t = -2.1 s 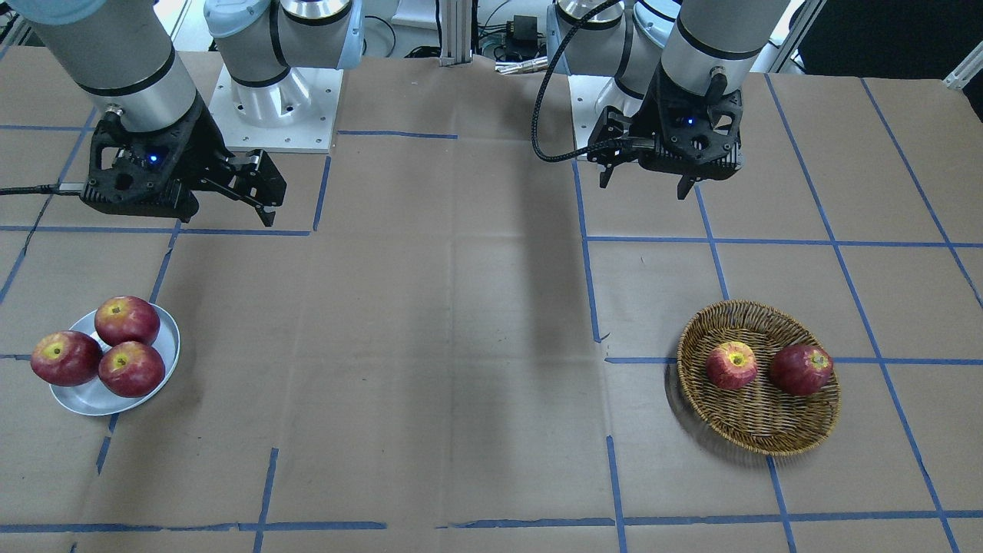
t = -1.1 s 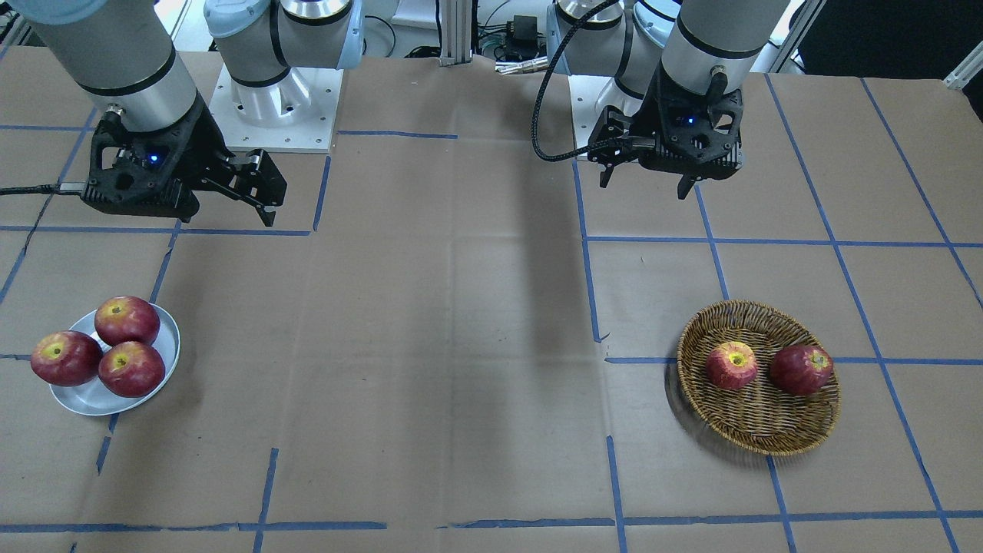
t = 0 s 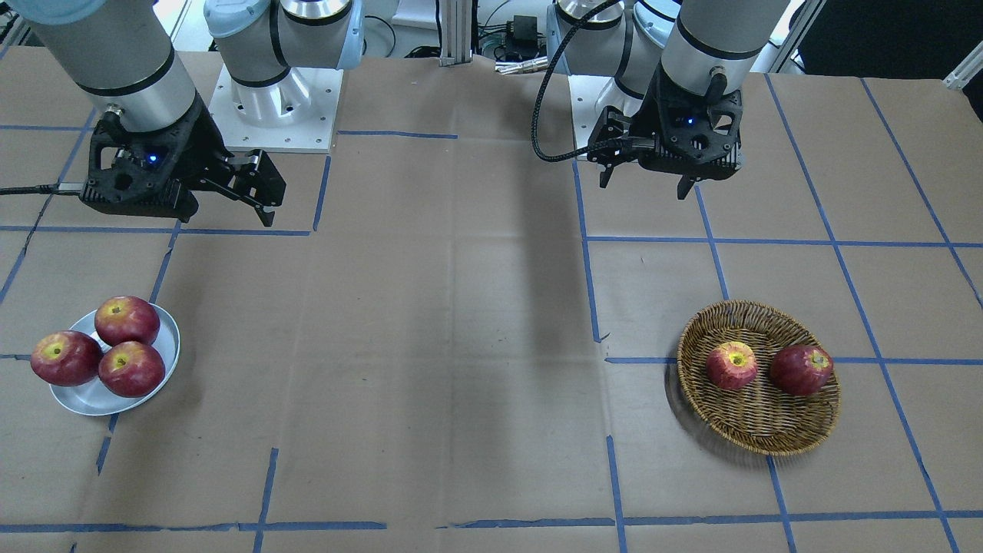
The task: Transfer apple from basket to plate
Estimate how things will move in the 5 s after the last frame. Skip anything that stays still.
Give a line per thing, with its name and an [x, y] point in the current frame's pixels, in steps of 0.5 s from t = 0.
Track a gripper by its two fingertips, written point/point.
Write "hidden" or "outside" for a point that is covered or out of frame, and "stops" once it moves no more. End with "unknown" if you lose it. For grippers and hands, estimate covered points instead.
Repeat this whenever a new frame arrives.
red-yellow apple: [731, 366] [731, 366] [731, 366] [731, 366] [731, 366] [731, 366] [731, 366] [731, 366] [731, 366] [685, 361] [611, 354]
robot's left gripper: [675, 195]/[605, 184] [678, 194]/[607, 183] [695, 196]/[625, 188] [742, 276]/[677, 253] [763, 336]/[705, 305] [758, 372]/[707, 337] [758, 384]/[710, 349] [749, 385]/[703, 349] [739, 382]/[703, 353] [744, 384]/[715, 364] [690, 386]/[656, 371]

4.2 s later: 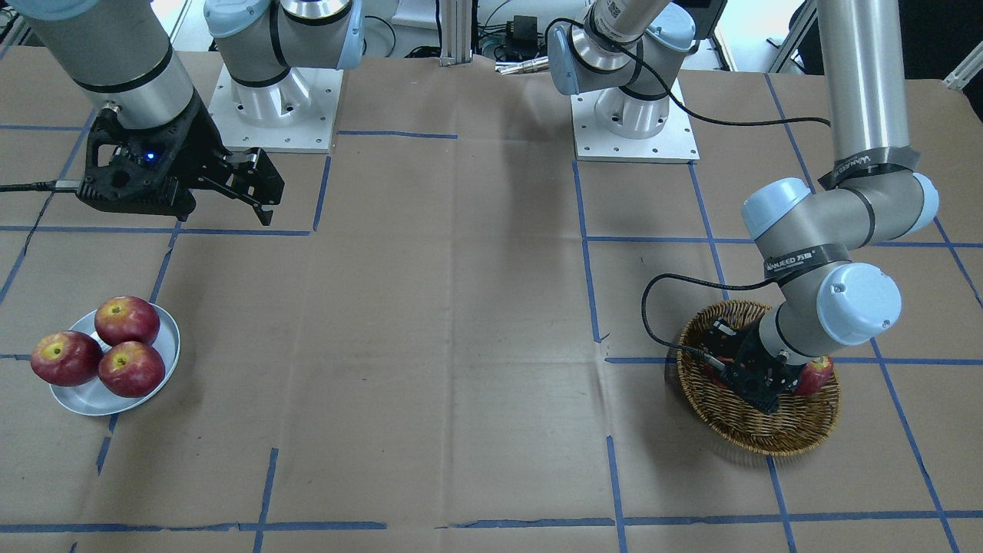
red-yellow apple: [731, 366] [658, 359] [584, 352] [511, 345] [466, 347] [453, 352] [446, 357] stops
robot's left gripper: [737, 380]/[707, 358] [743, 387]/[711, 369] [642, 380]/[607, 366] [521, 360]/[488, 350] [473, 359]/[442, 348] [464, 367]/[434, 357] [467, 370]/[423, 355] [479, 368]/[424, 350] [573, 308]/[506, 292] [690, 217]/[615, 202] [702, 196]/[626, 182]
robot's right gripper: [266, 218]/[190, 214] [266, 218]/[191, 214] [267, 218]/[191, 214] [265, 218]/[189, 214] [264, 218]/[189, 214] [265, 219]/[190, 215] [265, 220]/[189, 216] [263, 222]/[186, 217] [267, 224]/[192, 219] [308, 246]/[234, 241] [417, 284]/[349, 280]

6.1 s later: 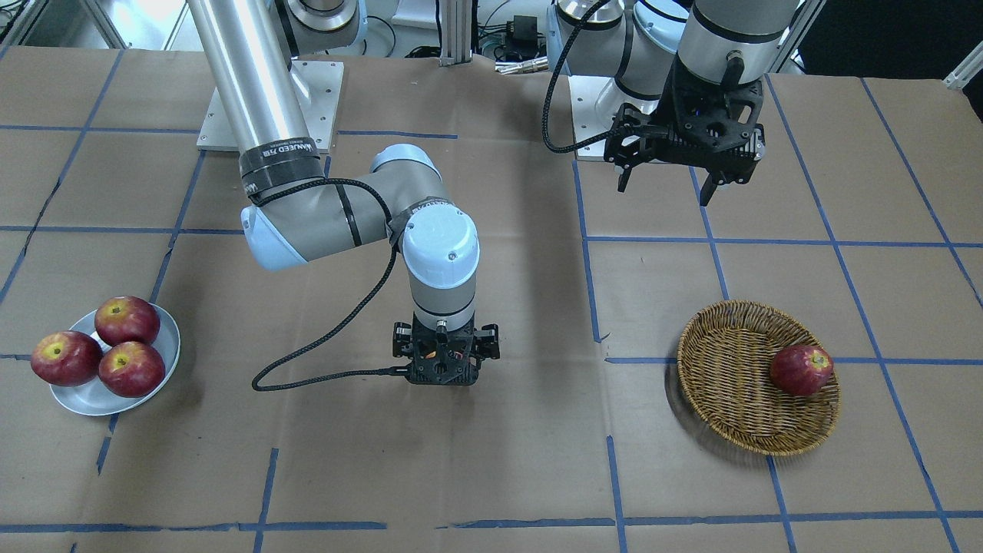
red-yellow apple: hidden hidden [397, 364] [281, 361] [170, 345] [61, 323] [70, 326] [77, 328] [81, 330] stops
robot's right gripper: [475, 360]/[419, 359] [466, 362]/[424, 361] [430, 368]/[394, 366] [229, 355]/[187, 357] [89, 328]/[48, 337] [93, 322]/[54, 331] [102, 326]/[64, 334] [110, 327]/[64, 337] [88, 334]/[13, 350] [93, 304]/[9, 318] [201, 244]/[120, 249]

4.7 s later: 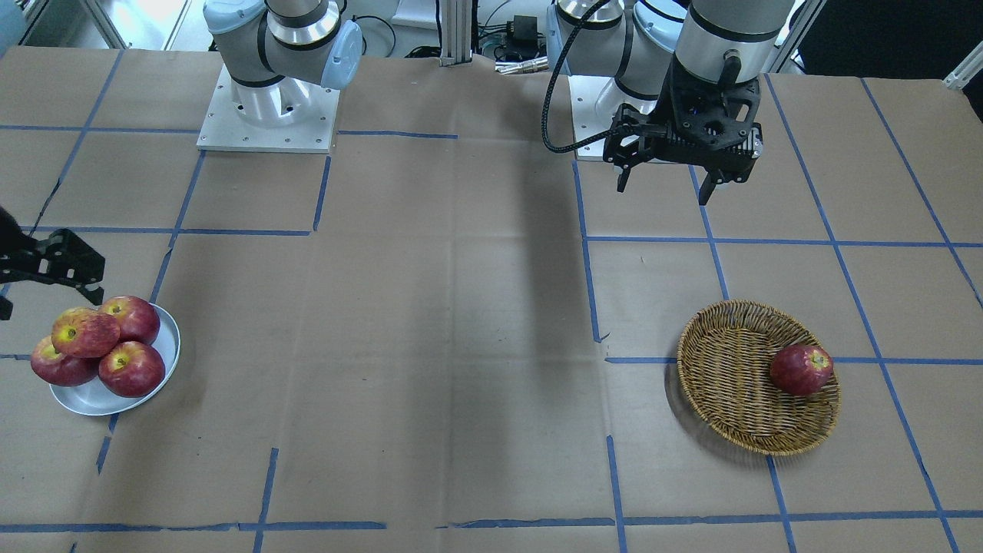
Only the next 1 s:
robot's right gripper: [139, 269]/[57, 278] [247, 231]/[167, 234] [279, 212]/[203, 215]

